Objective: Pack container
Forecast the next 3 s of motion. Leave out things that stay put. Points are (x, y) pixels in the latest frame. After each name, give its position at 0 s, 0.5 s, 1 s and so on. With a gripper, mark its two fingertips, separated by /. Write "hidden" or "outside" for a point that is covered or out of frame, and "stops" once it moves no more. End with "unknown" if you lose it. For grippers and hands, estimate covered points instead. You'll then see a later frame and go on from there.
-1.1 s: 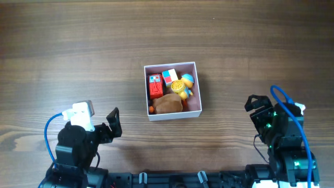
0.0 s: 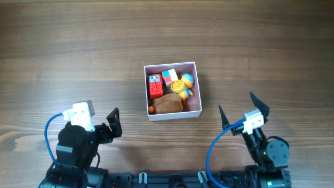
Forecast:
robot's left gripper: (89, 113)/(117, 109) (89, 113)/(117, 109) (89, 115)/(117, 112) (77, 95)/(108, 96) (84, 99)/(112, 100) stops
robot's right gripper: (221, 105)/(248, 93) (227, 100)/(255, 93) stops

